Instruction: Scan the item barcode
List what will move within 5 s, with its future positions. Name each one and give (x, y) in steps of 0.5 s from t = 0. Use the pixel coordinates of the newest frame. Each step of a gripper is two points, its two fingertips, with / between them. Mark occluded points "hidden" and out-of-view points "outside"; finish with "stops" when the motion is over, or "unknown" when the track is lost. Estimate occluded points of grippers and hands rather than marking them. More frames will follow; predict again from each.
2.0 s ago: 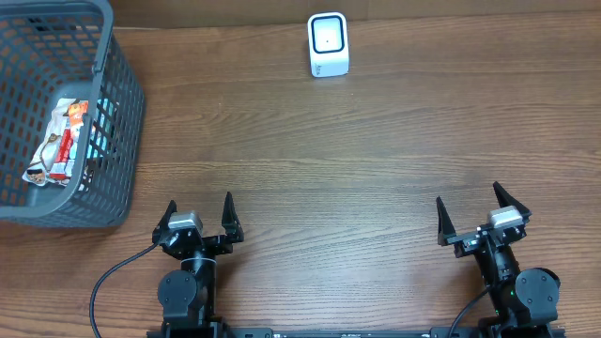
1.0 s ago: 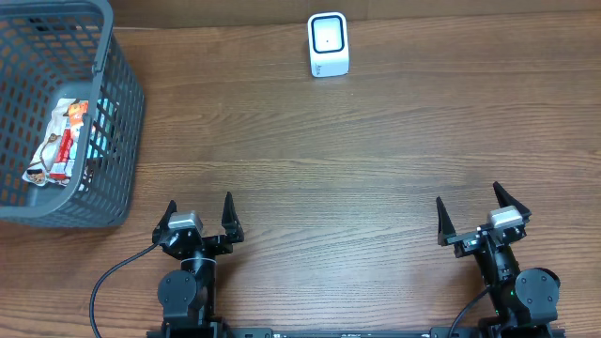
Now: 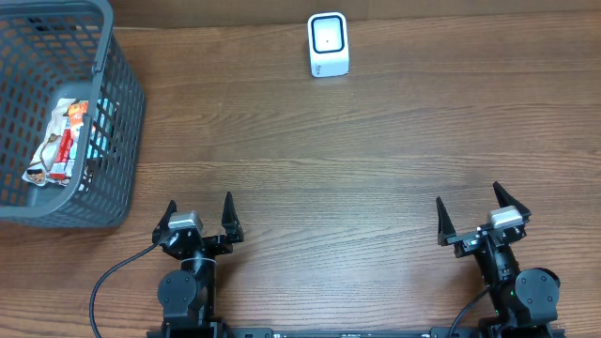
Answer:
robot's left gripper: (178, 202)/(225, 196) (178, 202)/(225, 196) (178, 202)/(225, 196) (178, 202)/(225, 196) (178, 202)/(225, 196) (178, 202)/(225, 196) (178, 202)/(225, 196) (178, 202)/(225, 196) (182, 202)/(229, 197) (193, 202)/(242, 207) (182, 206)/(238, 224)

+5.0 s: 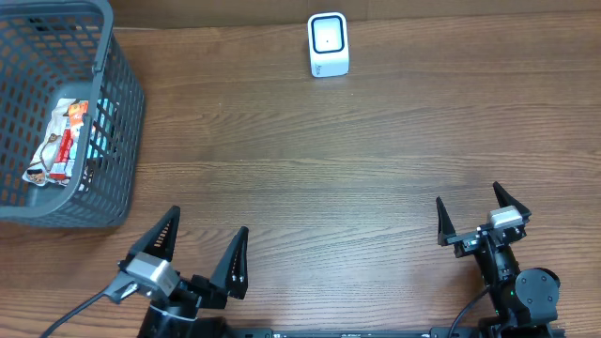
robot's left gripper: (182, 206)/(238, 224) (183, 174)/(243, 194) (201, 145)/(252, 148) (241, 151)/(242, 150) (238, 143)/(238, 143) (188, 126)/(238, 115) (123, 94)/(176, 71) (35, 86)/(88, 53) outside/(29, 83) (39, 138)/(74, 108) (80, 141)/(113, 119)

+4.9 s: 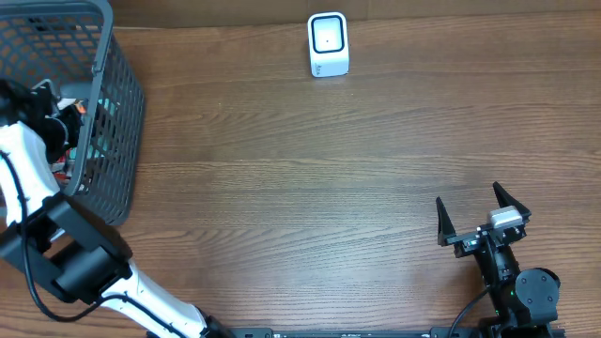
teal wipes packet: (95, 131) (95, 129) (93, 126) (73, 114) (19, 80) (10, 71) (67, 106) (159, 131) (252, 155) (297, 176) (335, 202)
small orange packet: (80, 117) (80, 117) (79, 114) (61, 104) (11, 79) hidden (50, 114) (139, 129) (228, 145) (284, 162) (330, 186)
small round jar: hidden hidden hidden hidden hidden (42, 71) (116, 108) (193, 139) (269, 170) (303, 192) (337, 220)
robot's left gripper: (75, 140)/(109, 117) (89, 148)/(119, 130) (95, 141)/(114, 130) (77, 131)/(97, 121) (14, 100)/(38, 82) (8, 96)/(37, 77) (90, 126)/(115, 111) (180, 143)/(206, 139) (243, 166)/(267, 167) (282, 185)/(305, 189) (317, 208)/(340, 214)

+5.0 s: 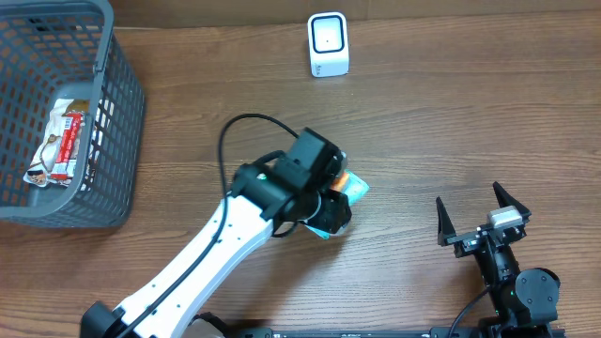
teal wipes packet: (337, 204) (344, 196) (351, 189) (357, 186) (363, 183) stops
small orange packet: (333, 188) (342, 181) (349, 174) hidden hidden hidden hidden (365, 175) stops
robot's left gripper: (319, 209)/(342, 216) (326, 215)/(349, 222) (333, 190)/(356, 195) (345, 188)/(367, 193) (351, 189)/(373, 194) (342, 188)/(385, 198) (347, 164)/(394, 175) (328, 164)/(363, 171) (339, 166)/(350, 168) (342, 168)/(352, 170) (351, 170)/(360, 171)

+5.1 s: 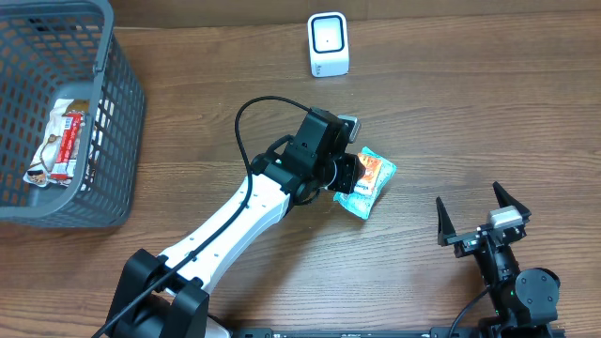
small orange packet: (365, 175) (367, 177) (366, 178) (355, 174) (341, 174) (332, 178) stops
robot's left gripper: (351, 170)/(361, 172) (357, 176)/(359, 176) (353, 179)/(360, 180) (353, 175)/(353, 175) (313, 162)/(313, 162) (297, 160)/(297, 160) (319, 163)/(319, 163) (328, 175)/(328, 175) (321, 175)/(321, 175) (316, 174)/(316, 174) (311, 170)/(311, 170)

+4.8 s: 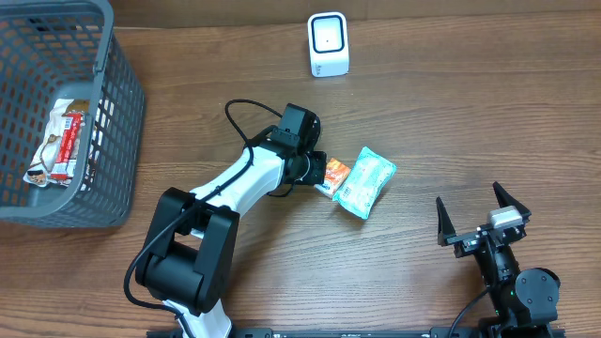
small orange packet: (332, 178) (332, 178) (332, 178) (322, 170) (320, 169) (319, 169) (319, 170) (318, 170) (317, 174) (315, 177) (314, 179)
robot's left gripper: (316, 174)/(316, 174) (319, 166)/(319, 166) (326, 175)/(326, 175) (310, 173)/(310, 173) (308, 171)/(308, 171) (288, 158)/(308, 158) (280, 136)/(321, 141) (299, 157)/(327, 165) (314, 170)/(327, 174) (309, 180)/(309, 180) (301, 184)/(311, 183)

